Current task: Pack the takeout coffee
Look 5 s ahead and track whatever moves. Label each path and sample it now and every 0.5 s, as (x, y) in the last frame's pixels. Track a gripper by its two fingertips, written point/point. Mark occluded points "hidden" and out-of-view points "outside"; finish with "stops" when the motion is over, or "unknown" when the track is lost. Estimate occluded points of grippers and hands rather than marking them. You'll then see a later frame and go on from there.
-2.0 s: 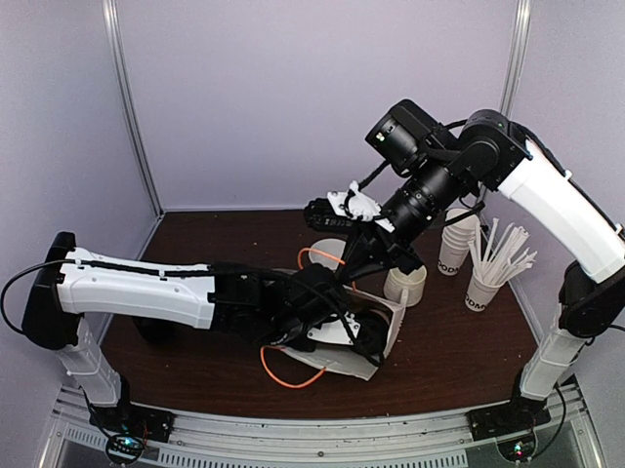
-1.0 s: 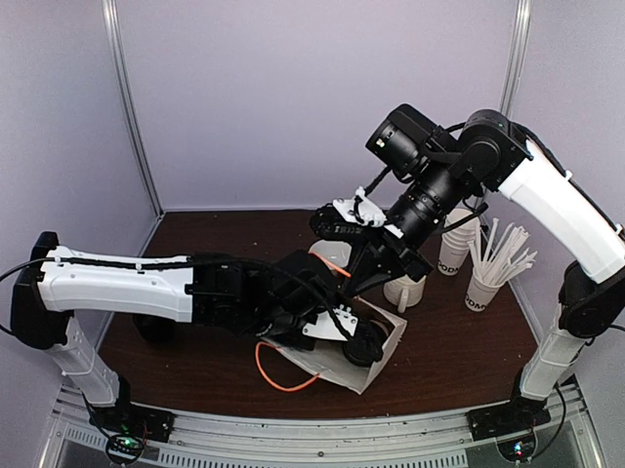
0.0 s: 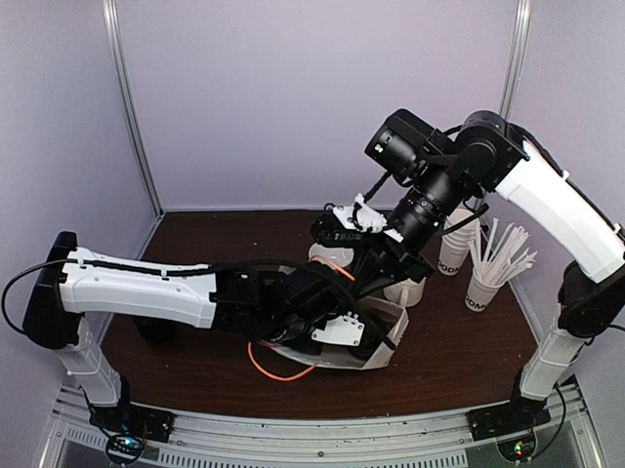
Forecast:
white paper bag with orange handles: (334, 319) (348, 304) (358, 295) (364, 287) (363, 287) (360, 292) (347, 294) (346, 294) (343, 293) (348, 290) (355, 288)
coffee cup with black lid: (365, 333) (373, 320) hidden hidden hidden (379, 312) (371, 312) (369, 312) (367, 313) hidden hidden
robot's left gripper: (329, 297)/(320, 332) (334, 289)/(328, 323) (345, 280)/(342, 311) (352, 276)/(351, 304) (354, 277)/(355, 304) (350, 275)/(352, 314) (341, 271)/(344, 308) (338, 257)/(343, 296) (338, 231)/(345, 273) (317, 183)/(330, 231) (298, 162)/(324, 207)
robot's right gripper: (349, 299)/(348, 296) (381, 261)/(366, 227) (418, 229)/(411, 206) (429, 233)/(425, 215) (431, 242)/(426, 225) (431, 236)/(425, 219) (428, 233)/(422, 219) (418, 238)/(410, 222) (409, 238)/(403, 222) (388, 229)/(389, 214) (384, 210)/(388, 201)

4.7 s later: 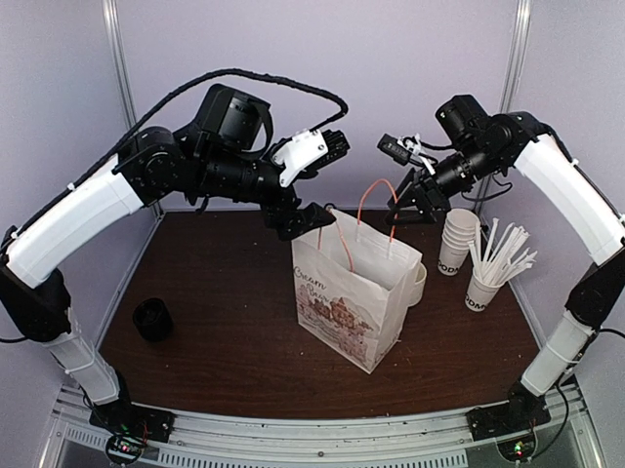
white paper bag with orange handles: (353, 288) (350, 290) (334, 303) (323, 320) (322, 336) (319, 364) (324, 380) (324, 357) (325, 334) (327, 313) (338, 283)
coffee cup with black lid: hidden hidden (328, 303) (312, 322) (309, 336) (306, 355) (308, 372) (308, 351) (310, 336) (312, 322) hidden
coffee cup with black lid: hidden hidden (361, 323) (357, 334) (358, 341) (357, 353) hidden (358, 350) (358, 337) (357, 324) hidden
cardboard cup carrier: hidden hidden hidden (332, 324) (330, 331) (329, 340) hidden (330, 342) (331, 331) hidden hidden
robot's left gripper: (314, 174)/(333, 221) (277, 142)/(309, 185) (253, 137)/(289, 177) (214, 122)/(257, 155) (220, 132)/(260, 168) (216, 170)/(247, 211) (201, 186)/(232, 224) (218, 183)/(242, 223) (265, 209)/(281, 269) (245, 185)/(267, 247) (200, 155)/(230, 191)
robot's right gripper: (387, 222)/(390, 207) (375, 208)/(376, 207) (339, 253)/(339, 253) (328, 311)/(328, 310) (328, 320)/(327, 318) (329, 393)/(327, 390) (329, 387)/(328, 386) (319, 322)/(319, 321) (325, 279)/(324, 277) (321, 256)/(321, 252) (331, 236)/(336, 212)

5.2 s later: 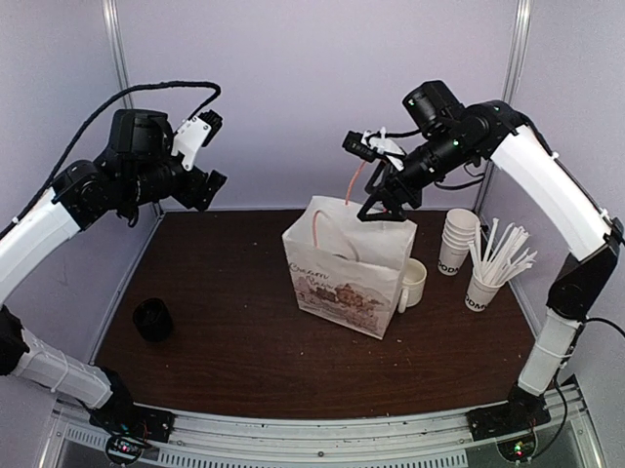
white wrapped straw: (478, 261) (478, 261) (478, 261) (478, 261) (478, 264) (477, 258) (468, 214) (422, 177) (393, 226) (384, 237) (380, 241)
robot's left gripper: (193, 156)/(226, 180) (212, 171)/(243, 192) (214, 173)/(247, 196) (242, 172)/(268, 189) (243, 183)/(270, 201) (240, 184)/(267, 201) (232, 177)/(261, 195) (229, 179)/(259, 197) (227, 181)/(257, 200) (226, 187)/(256, 207) (226, 193)/(255, 214)
robot's right gripper: (361, 217)/(368, 191) (391, 213)/(403, 194) (386, 195)/(399, 178) (458, 234)/(471, 221) (470, 249)/(479, 239) (470, 230)/(470, 230) (480, 173)/(480, 173) (454, 124)/(454, 124) (399, 167)/(404, 160) (472, 200)/(485, 194) (477, 218)/(488, 213)

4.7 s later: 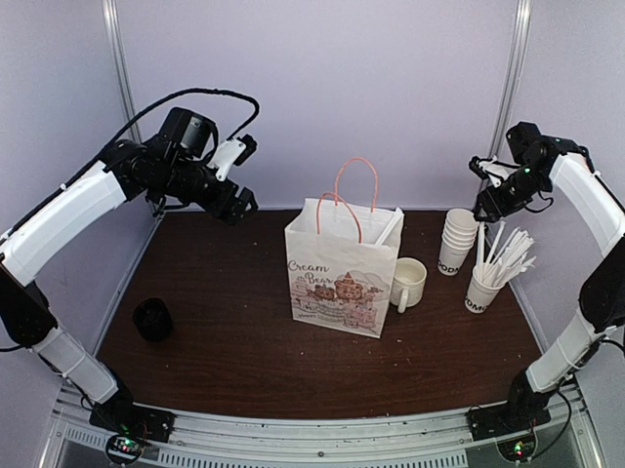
white wrapped straw: (488, 260) (488, 260) (488, 260) (488, 260) (488, 261) (488, 262) (503, 233) (503, 178) (429, 184) (396, 223) (396, 224)
robot's left gripper: (226, 189)/(256, 210) (226, 193)/(255, 214) (225, 190)/(254, 211) (225, 192)/(254, 213) (224, 191)/(253, 212) (224, 194)/(254, 215) (225, 195)/(254, 216) (235, 194)/(264, 214) (227, 192)/(257, 212) (217, 192)/(249, 213) (205, 199)/(239, 217)
robot's right gripper: (476, 218)/(491, 211) (477, 220)/(483, 218) (490, 205)/(490, 205) (487, 215)/(487, 215) (494, 218)/(506, 213) (497, 227)/(506, 224) (514, 192)/(514, 192) (536, 125)/(536, 125) (446, 116)/(446, 116) (403, 153)/(412, 145) (460, 172)/(481, 163)

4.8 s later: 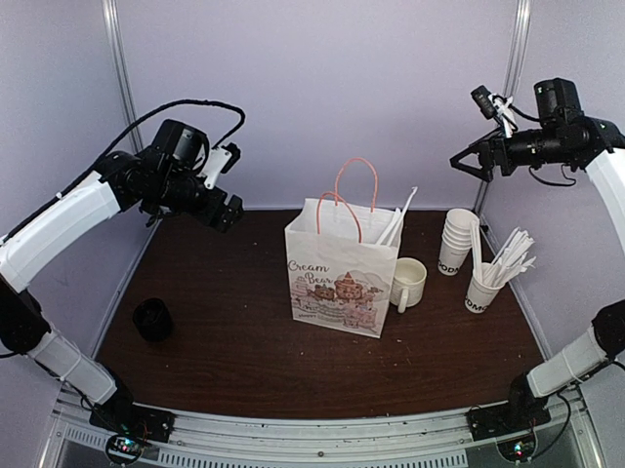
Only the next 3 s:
white wrapped straw: (380, 241) (380, 241) (379, 245) (378, 249) (377, 253) stops
white wrapped straw: (396, 224) (396, 224) (393, 218) (389, 213) (373, 205) (332, 234) (322, 244)
robot's left gripper: (208, 195)/(242, 215) (224, 194)/(252, 210) (235, 193)/(260, 208) (233, 197)/(258, 212) (232, 196)/(257, 212) (228, 200)/(254, 216) (218, 196)/(248, 213)
robot's right gripper: (451, 162)/(470, 149) (461, 195)/(485, 186) (420, 198)/(429, 193) (408, 190)/(408, 190) (397, 157)/(397, 157) (352, 195)/(358, 187) (420, 172)/(437, 157)

